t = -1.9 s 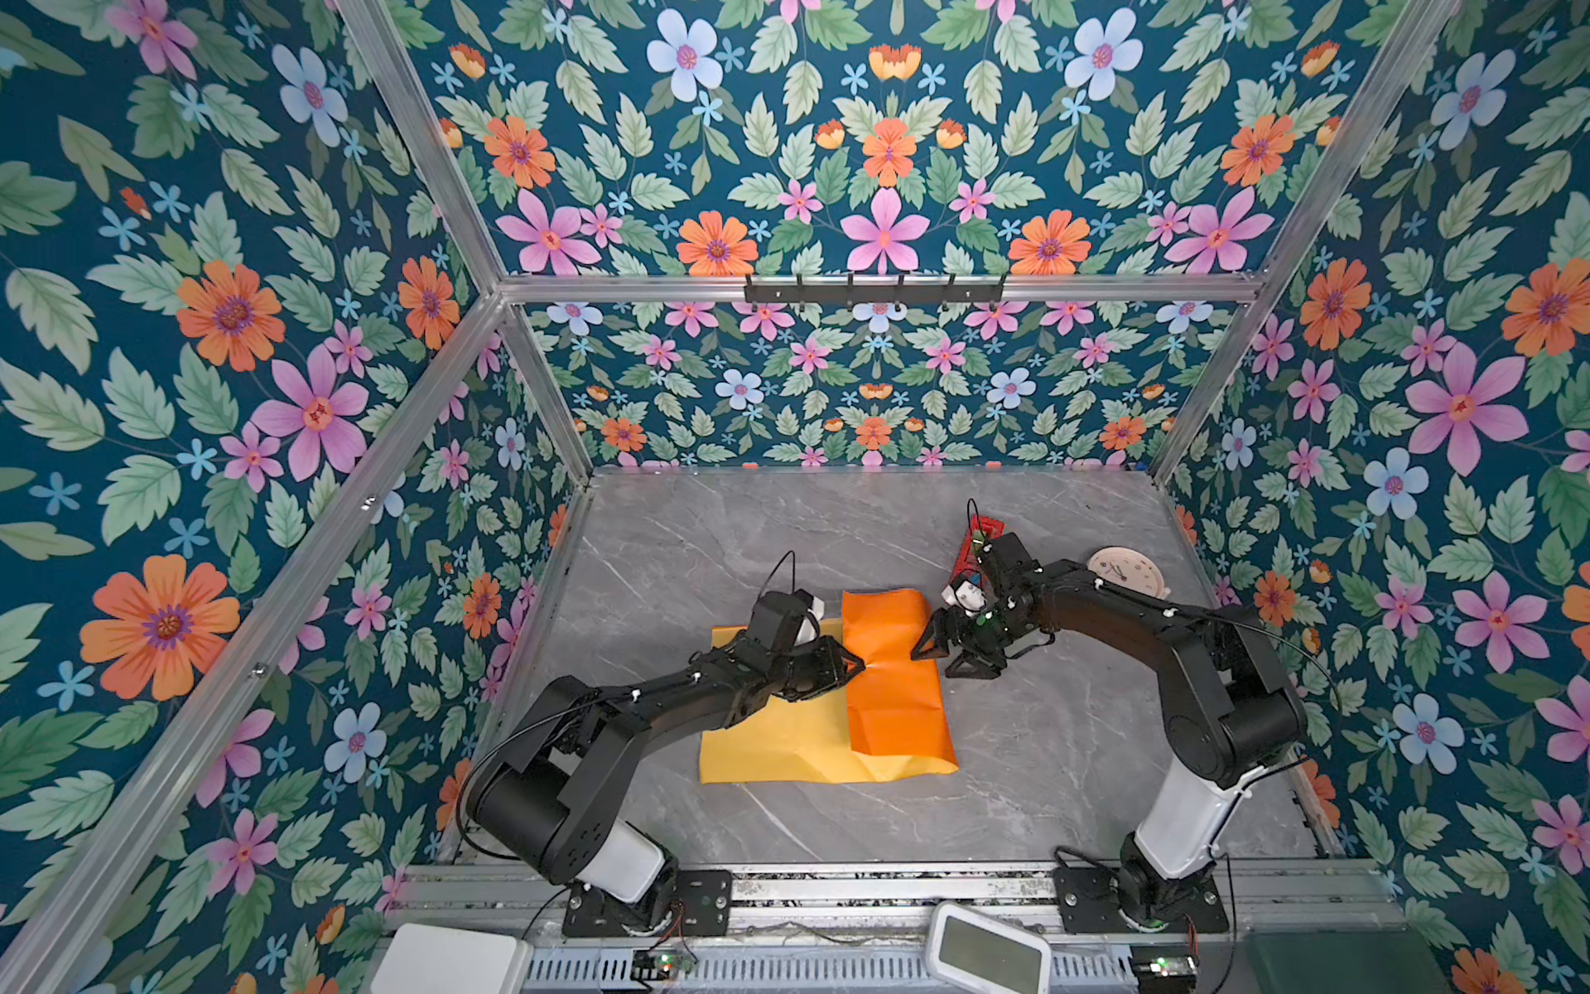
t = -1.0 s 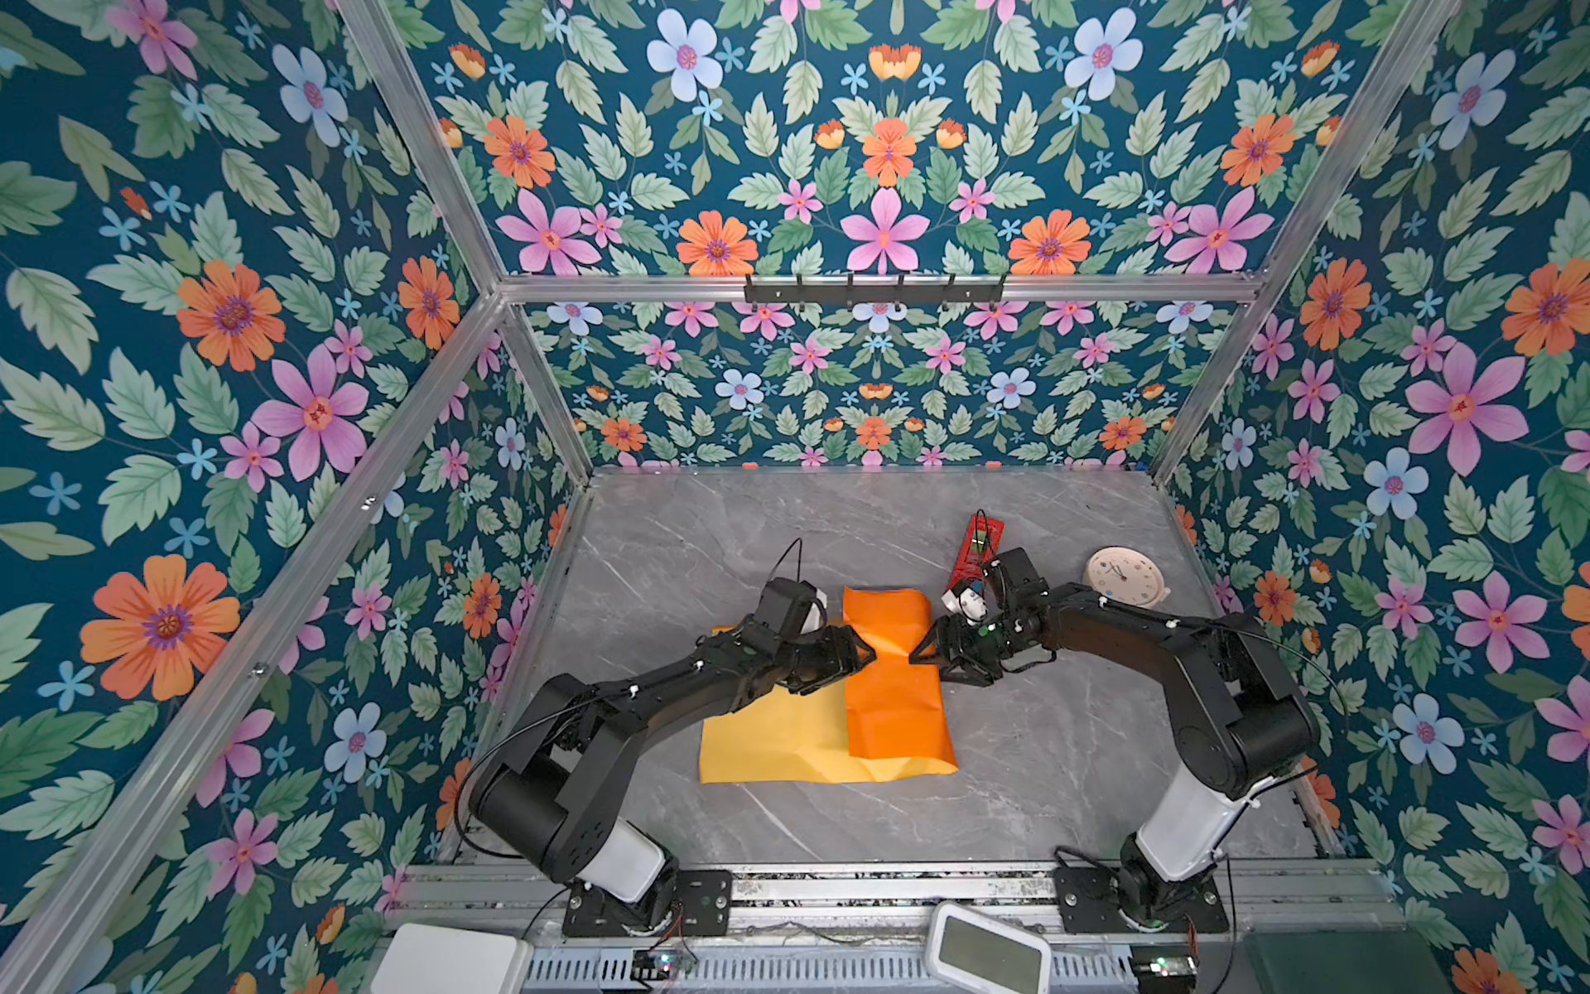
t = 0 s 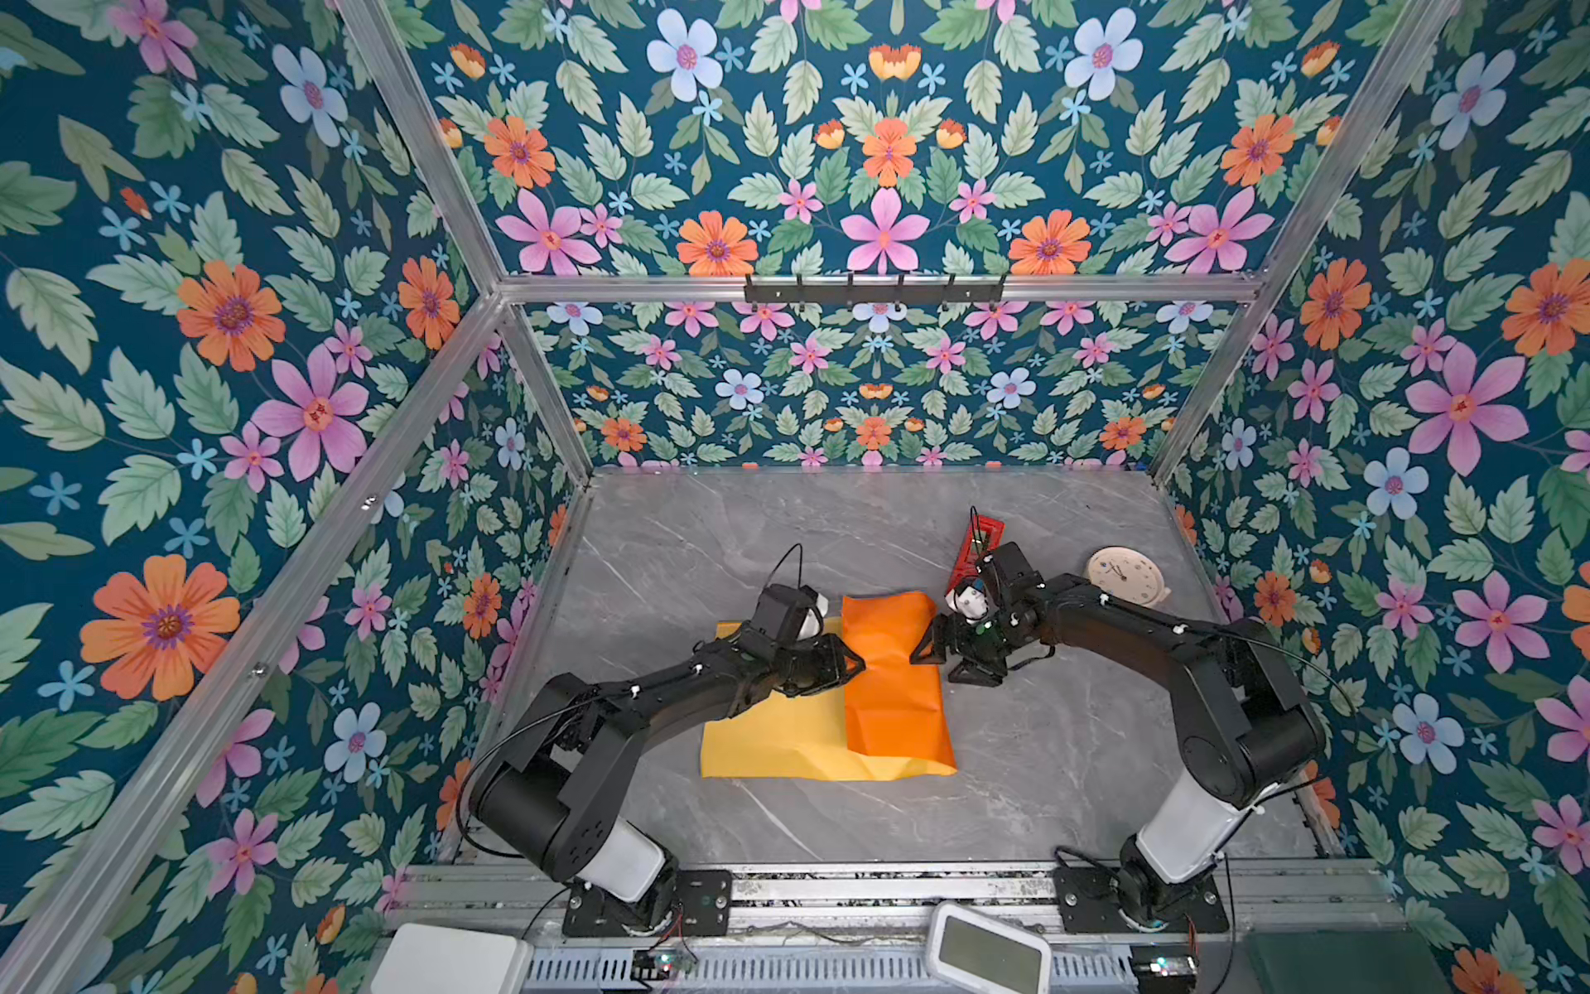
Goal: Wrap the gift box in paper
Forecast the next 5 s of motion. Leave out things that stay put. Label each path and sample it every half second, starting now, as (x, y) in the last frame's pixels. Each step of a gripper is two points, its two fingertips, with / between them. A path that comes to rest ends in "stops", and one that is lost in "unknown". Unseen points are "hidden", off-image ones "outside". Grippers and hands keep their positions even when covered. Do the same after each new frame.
robot's left gripper: (846, 673)/(860, 668) (844, 673)/(857, 668) (832, 663)/(863, 650) (847, 674)/(864, 667) (848, 677)/(860, 672) (849, 675)/(861, 670) (826, 668)/(861, 655) (713, 687)/(759, 661) (693, 741)/(741, 708) (713, 751)/(756, 719) (723, 707)/(763, 684)

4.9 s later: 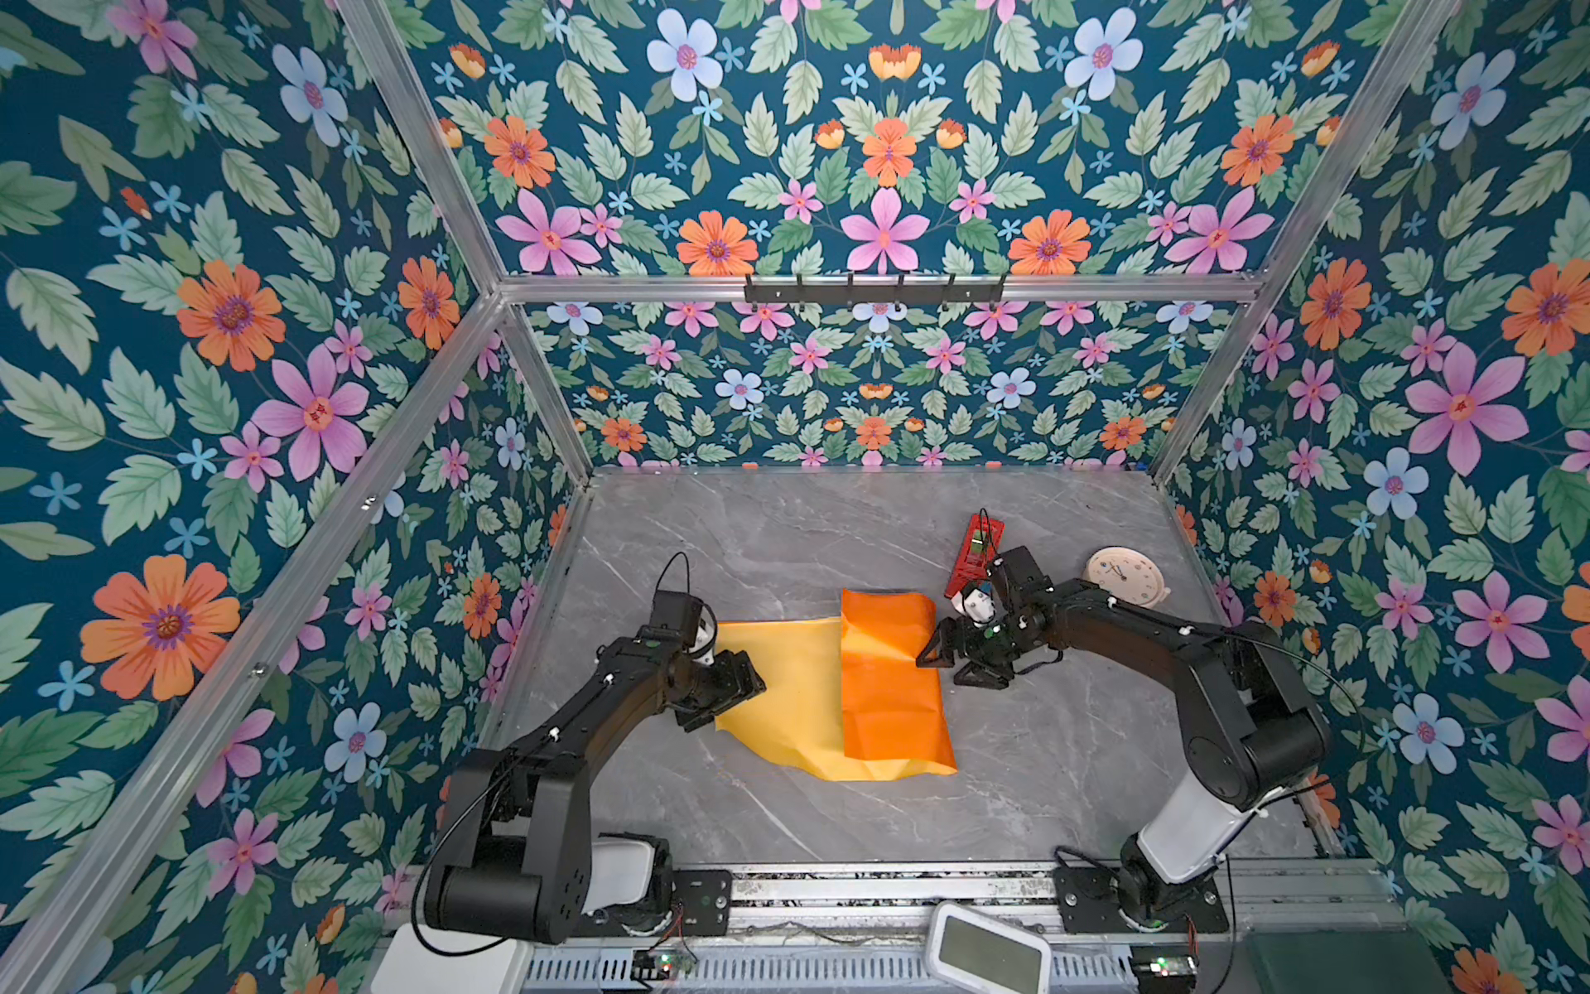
orange and yellow wrapping paper: (837, 686) (835, 688) (836, 687) (839, 686) (852, 686) (864, 685) (863, 684) (867, 685) (882, 684) stops
robot's left gripper: (724, 710)/(765, 686) (723, 694)/(751, 673) (732, 665)/(742, 658) (739, 664)/(746, 659) (757, 647)/(758, 647) (797, 633)/(797, 633) (797, 641)/(798, 641) (813, 639)/(813, 639) (847, 637)/(848, 637) (875, 648)/(875, 648) (892, 652)/(892, 652)

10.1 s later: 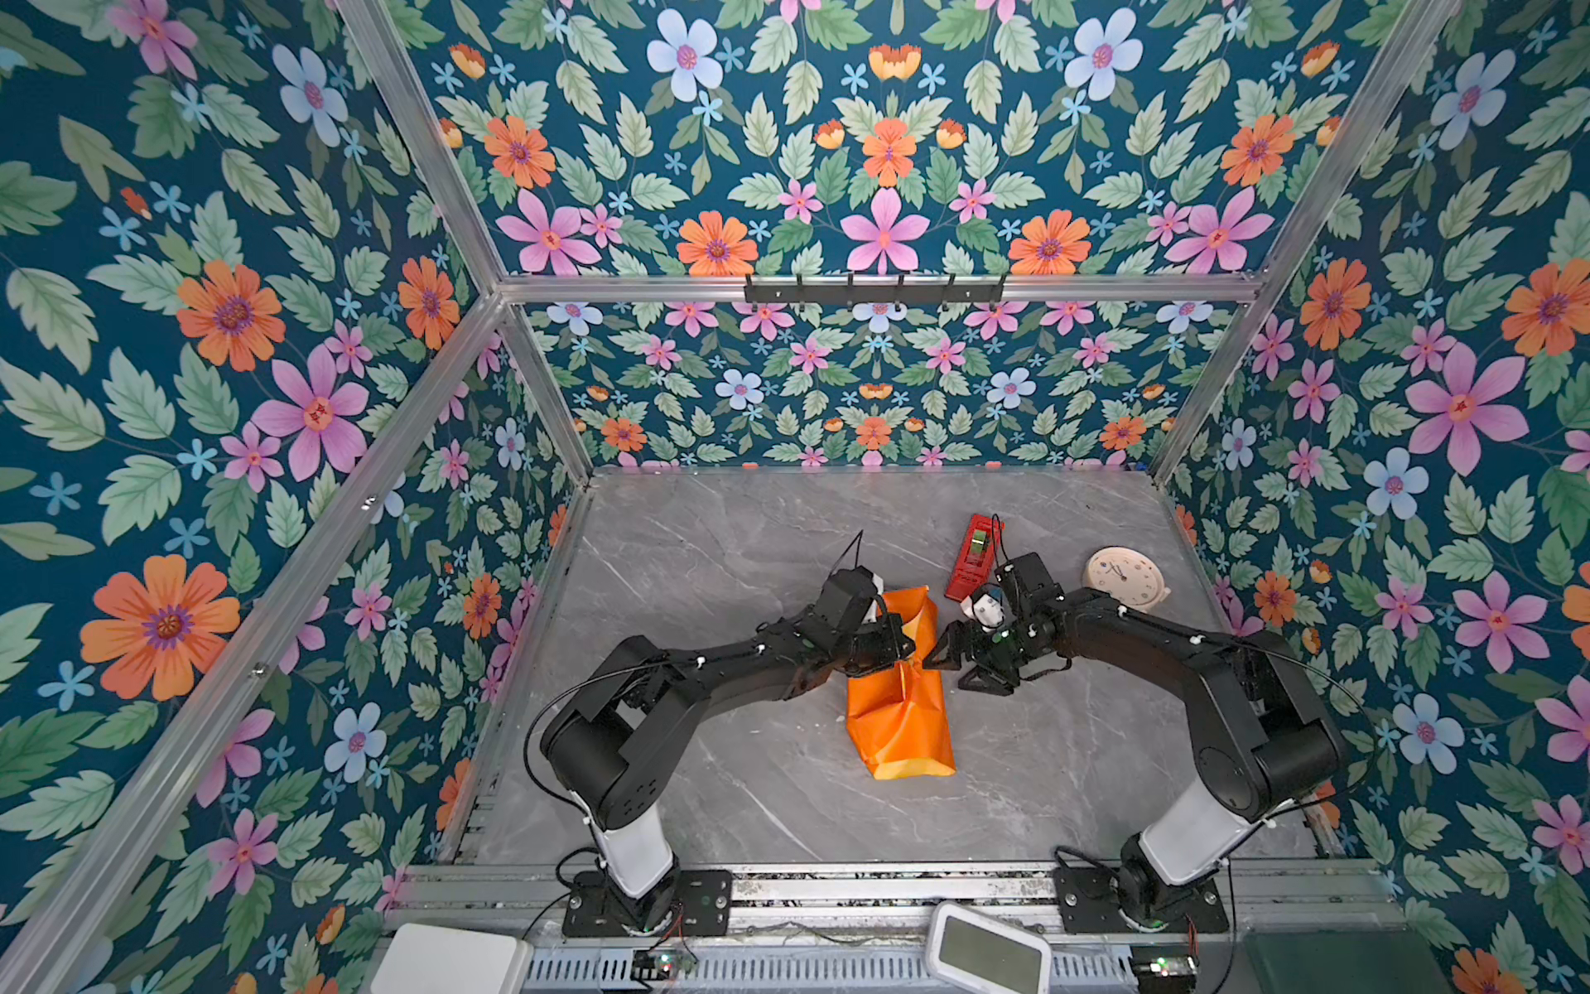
robot's left gripper: (916, 646)/(917, 646) (913, 651)/(914, 650) (908, 655)/(917, 652) (906, 656)/(922, 651) (906, 657)/(930, 649) (908, 653)/(934, 645) (904, 639)/(938, 629) (832, 631)/(880, 621) (839, 659)/(889, 654) stops
robot's right gripper: (927, 672)/(961, 691) (927, 668)/(962, 687) (930, 668)/(966, 686) (955, 658)/(996, 676) (956, 664)/(995, 682) (931, 671)/(968, 688) (935, 675)/(965, 687) (935, 677)/(963, 689) (934, 675)/(963, 687) (943, 648)/(975, 662) (926, 646)/(956, 658)

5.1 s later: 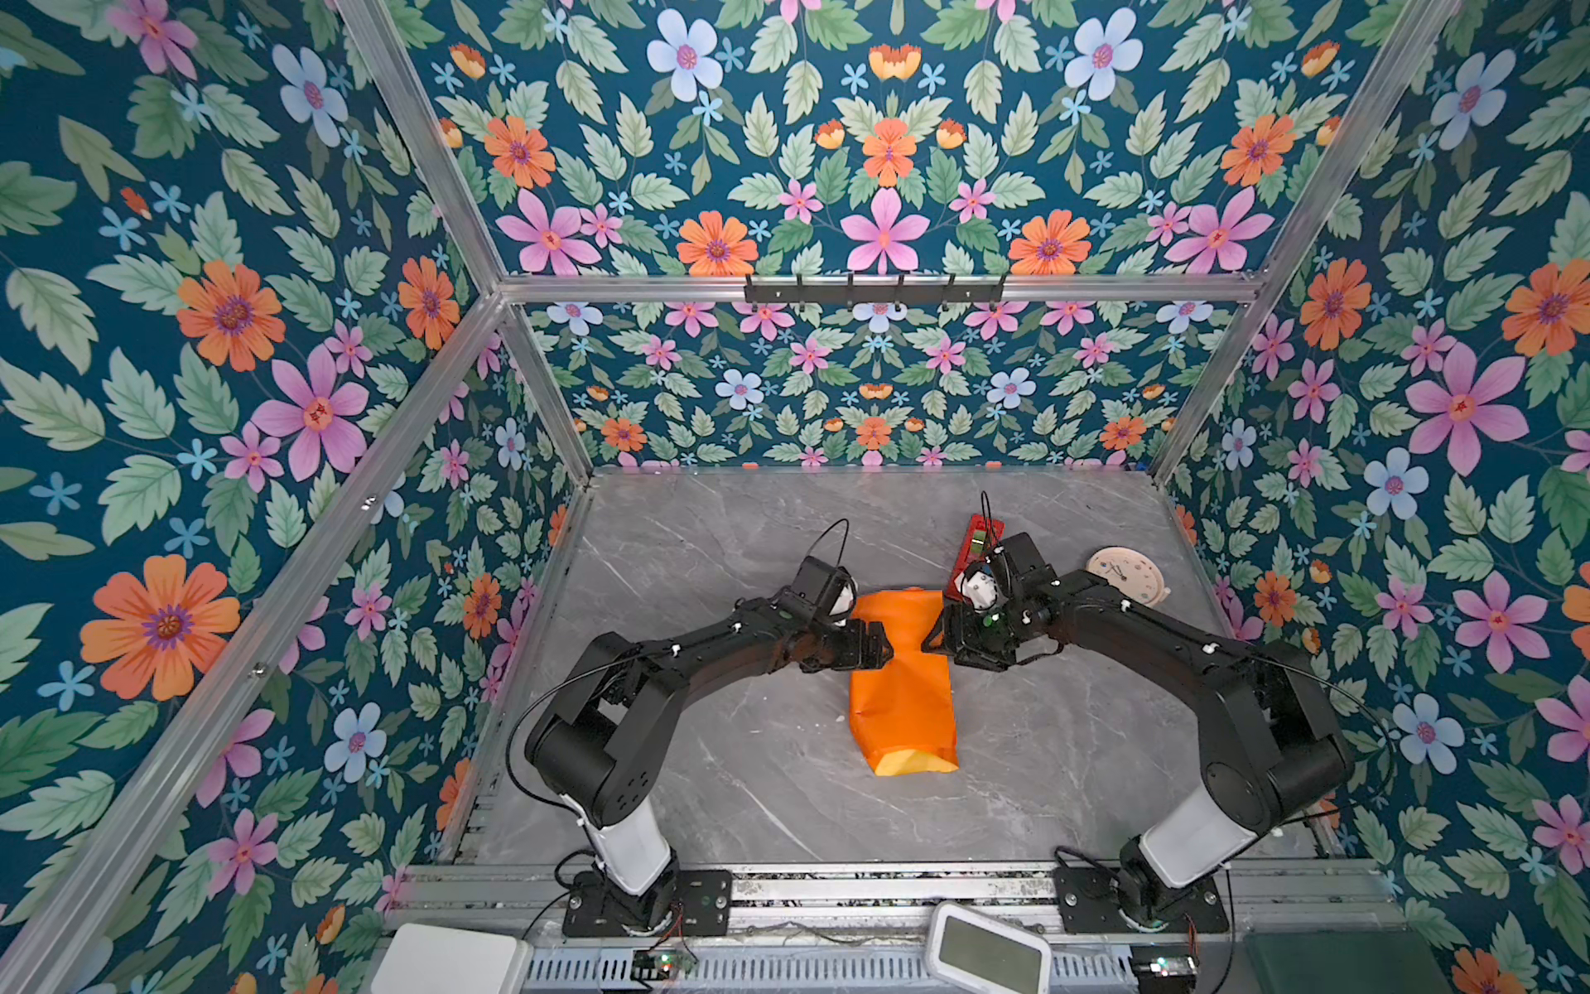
robot's right gripper: (922, 647)/(953, 660) (908, 649)/(936, 658) (895, 649)/(922, 658) (949, 603)/(976, 618) (979, 551)/(996, 570) (972, 554)/(985, 570) (966, 556)/(974, 569) stops

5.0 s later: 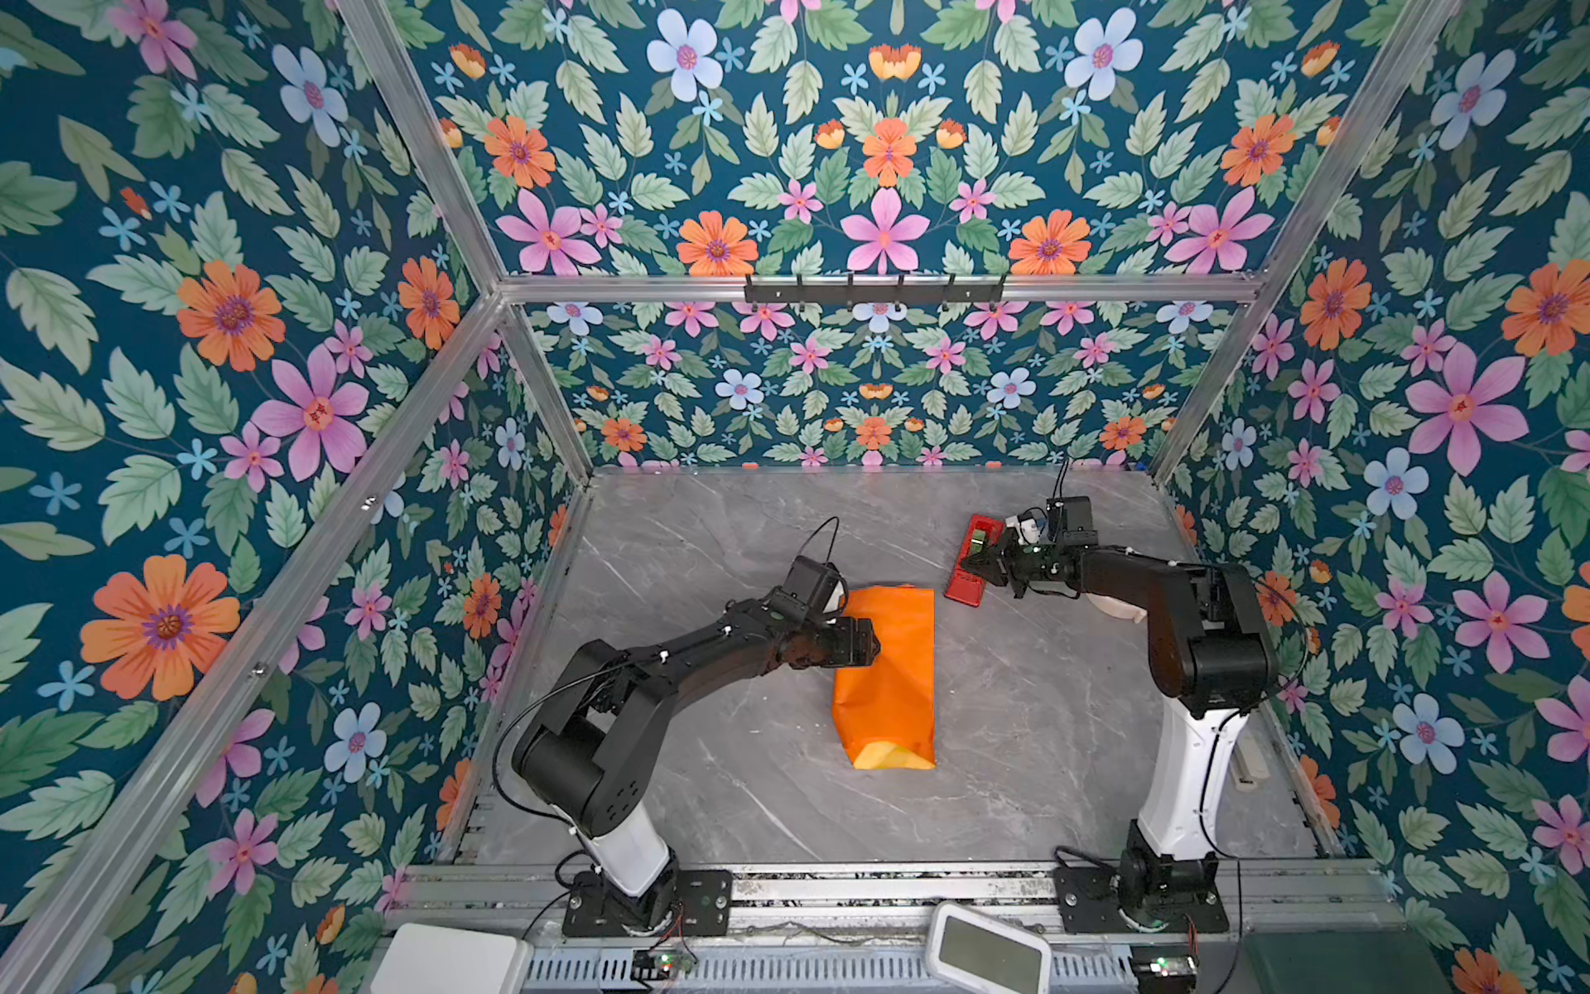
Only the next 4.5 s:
robot's right gripper: (964, 563)/(964, 564) (967, 554)/(967, 555) (957, 553)/(957, 554) (952, 577)/(953, 578) (953, 589)/(953, 590) (955, 592)/(955, 593) (966, 612)/(967, 613) (939, 606)/(940, 607) (924, 631)/(925, 631) (928, 640)/(928, 641)

